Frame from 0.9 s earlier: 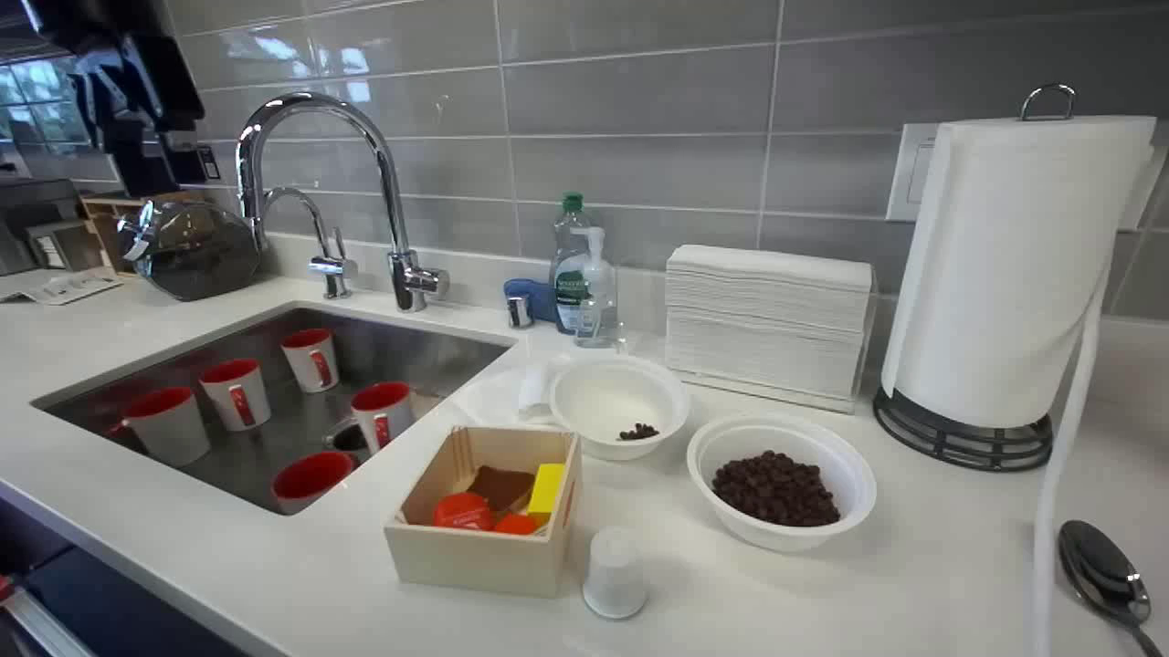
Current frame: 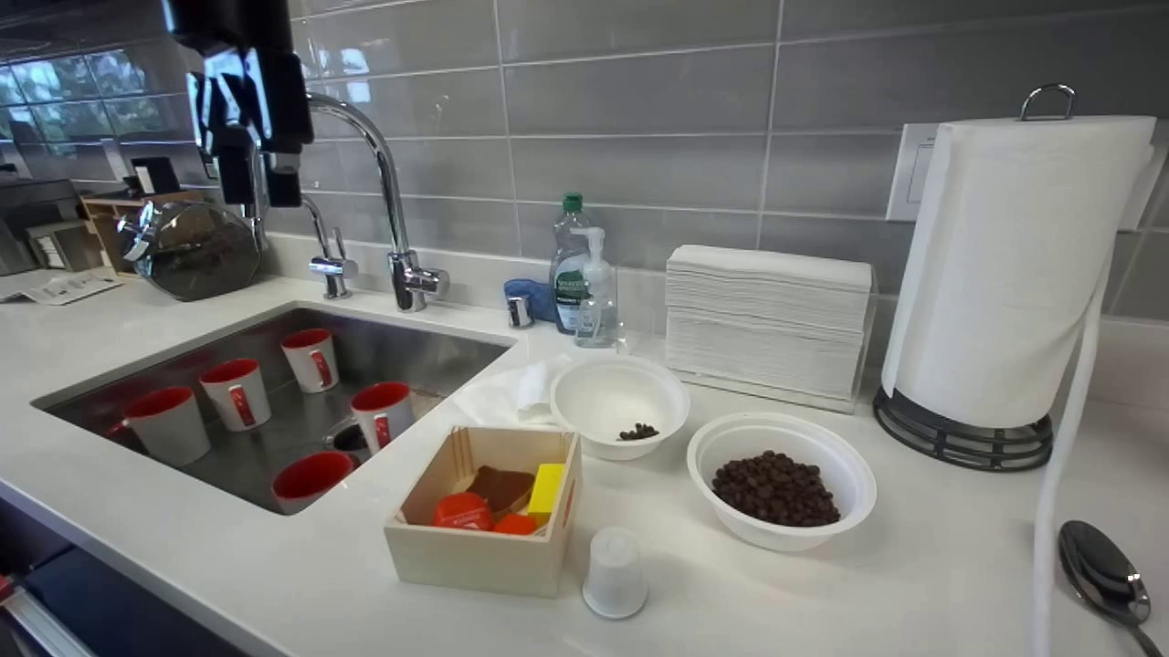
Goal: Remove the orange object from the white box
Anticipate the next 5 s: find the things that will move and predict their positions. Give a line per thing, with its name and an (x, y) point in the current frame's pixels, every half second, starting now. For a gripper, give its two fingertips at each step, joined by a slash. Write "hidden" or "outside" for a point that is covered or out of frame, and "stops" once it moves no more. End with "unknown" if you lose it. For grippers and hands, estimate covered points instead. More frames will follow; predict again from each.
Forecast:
gripper: (290, 207)/(245, 206) (382, 308)/(325, 293) (452, 403)/(393, 367) (482, 458)/(423, 415) (475, 515)/(418, 465) (485, 533)/(430, 485) (481, 522)/(452, 496) (487, 519)/(450, 488) (486, 499)/(446, 471) (476, 489)/(438, 465) (475, 491)/(437, 469)

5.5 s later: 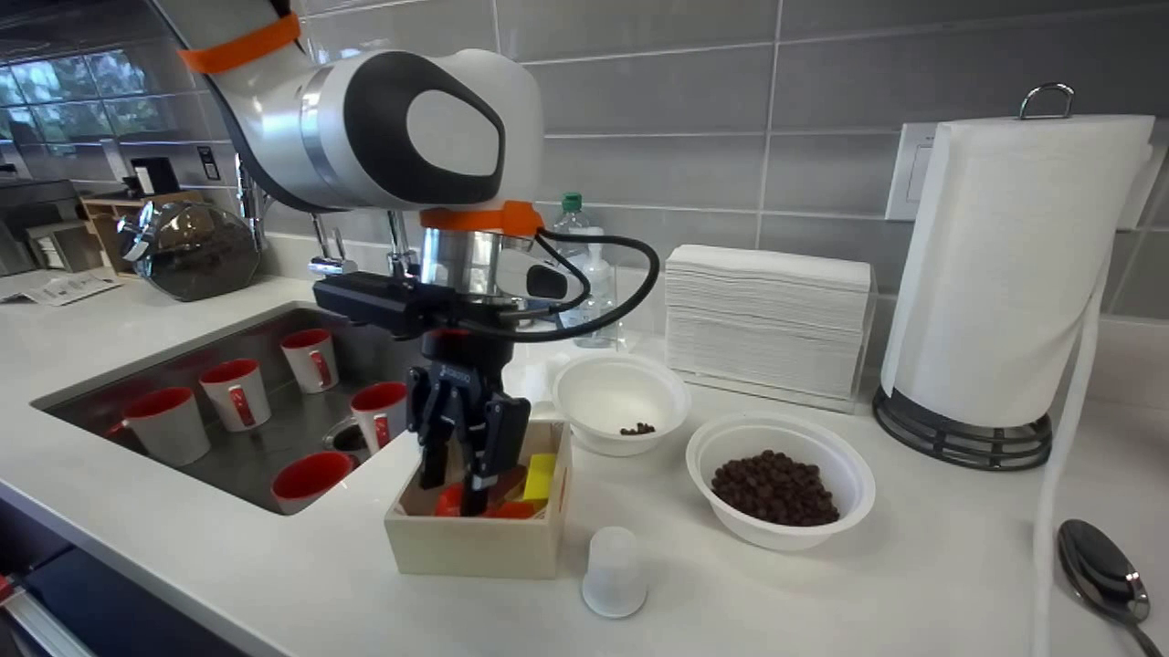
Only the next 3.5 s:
round red-orange toy: (464, 509) (460, 505) (455, 501) (453, 425) (554, 381) (600, 432) (621, 471) (625, 480)
gripper: (474, 512)/(436, 489) (466, 514)/(449, 503) (458, 506)/(448, 500) (449, 425)/(438, 420) (552, 365)/(541, 362) (602, 444)/(591, 437) (627, 460)/(596, 438) unknown

